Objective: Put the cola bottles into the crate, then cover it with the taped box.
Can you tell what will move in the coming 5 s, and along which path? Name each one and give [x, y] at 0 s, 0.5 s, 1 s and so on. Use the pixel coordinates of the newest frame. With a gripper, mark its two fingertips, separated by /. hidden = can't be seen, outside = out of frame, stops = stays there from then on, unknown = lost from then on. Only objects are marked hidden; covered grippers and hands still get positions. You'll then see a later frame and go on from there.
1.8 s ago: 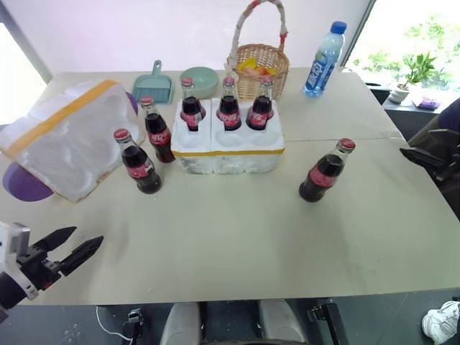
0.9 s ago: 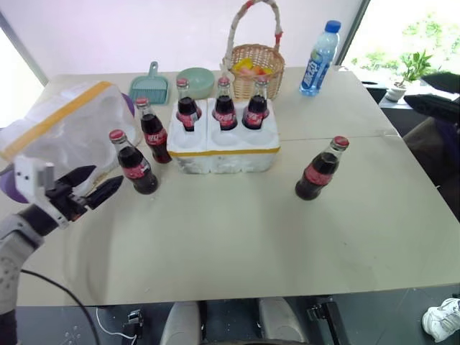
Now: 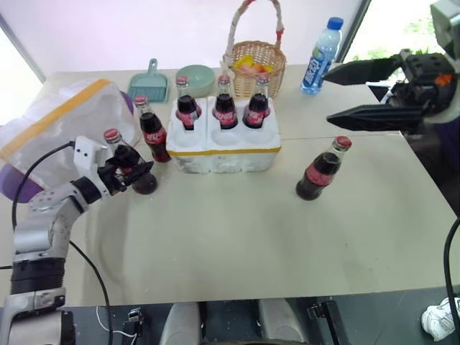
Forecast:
glass cola bottle: [132, 164] [187, 116] [224, 98] [231, 119] [230, 127] [234, 128] [237, 128] stops
glass cola bottle: [153, 132] [157, 130] [160, 128] [160, 128] [156, 129] [161, 128] [164, 128] [162, 127] [156, 106] [172, 101] [198, 113]
glass cola bottle: [321, 170] [326, 170] [330, 171] [329, 170] [326, 168] [329, 170] [331, 171] stops
white foam box with yellow tape: [63, 139] [66, 134] [68, 131] [67, 132] [63, 133] [69, 131] [72, 130] [71, 130] [72, 130] [72, 129] [75, 128]
left gripper: [130, 150]/[154, 162] [187, 105]/[210, 118] [225, 90]/[248, 104] [226, 109]/[248, 125] [193, 110]/[210, 127] [161, 120]/[183, 135] [152, 123]/[175, 137] [155, 122]/[176, 135] [154, 104]/[177, 116] [172, 101]/[193, 116] [196, 113]/[215, 129]
right gripper: [323, 78]/[326, 119] [319, 79]/[317, 118] [318, 84]/[311, 120] [318, 92]/[307, 126] [313, 99]/[302, 131] [312, 98]/[300, 130] [311, 97]/[300, 129] [311, 97]/[299, 129] [310, 98]/[299, 130] [312, 100]/[298, 130] [313, 104]/[298, 132]

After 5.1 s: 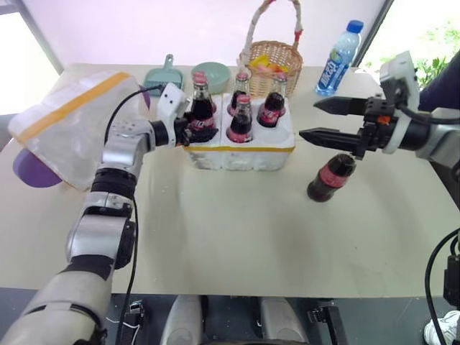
glass cola bottle: [241, 128] [238, 128] [236, 129] [235, 129] [235, 129] [235, 129] [232, 128] [228, 127] stops
glass cola bottle: [202, 115] [198, 125] [196, 129] [195, 129] [195, 129] [195, 129] [192, 129] [188, 128] stops
glass cola bottle: [335, 172] [333, 171] [329, 171] [328, 171] [328, 171] [332, 167] [300, 133] [269, 111] [263, 124] stops
white foam box with yellow tape: [78, 127] [74, 128] [73, 131] [73, 132] [73, 132] [71, 132] [67, 133] stops
left gripper: [200, 115]/[218, 130] [184, 83]/[199, 100] [203, 124]/[209, 152] [225, 145]/[232, 177] [228, 139]/[236, 170] [227, 134]/[237, 164] [220, 132]/[233, 160] [212, 130]/[226, 156] [175, 124]/[191, 152] outside [4, 161]/[16, 179]
right gripper: [313, 105]/[298, 133] [332, 112]/[320, 146] [356, 164]/[337, 190] [359, 179]/[331, 191] [342, 166]/[317, 174] [336, 163]/[313, 168] [301, 132]/[280, 138] [271, 109]/[252, 121] [291, 106]/[274, 131] [349, 77]/[338, 108] [345, 72]/[336, 106]

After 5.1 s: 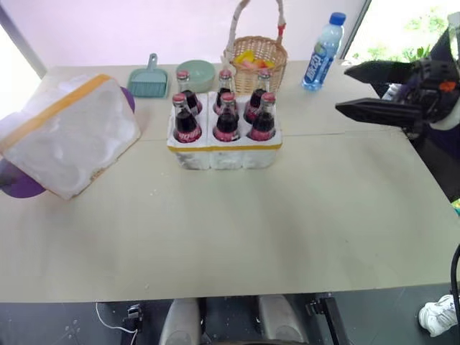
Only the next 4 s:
white foam box with yellow tape: [65, 134] [68, 132] [70, 129] [75, 131] [90, 14] [210, 47] [220, 65] [227, 84] [233, 97]
left gripper: [4, 161]/[16, 179] [25, 162]/[45, 184] [35, 166]/[46, 177] [37, 169]/[47, 179] [40, 47]/[48, 58] [145, 56]/[139, 50] [154, 73]/[149, 66] [160, 88]/[156, 79] [166, 102]/[162, 86]
right gripper: [344, 72]/[335, 106] [361, 65]/[349, 103] [359, 71]/[346, 108] [355, 80]/[342, 114] [359, 85]/[342, 117] [369, 88]/[348, 116] [367, 92]/[347, 120] [366, 97]/[346, 125] [364, 103]/[344, 129]

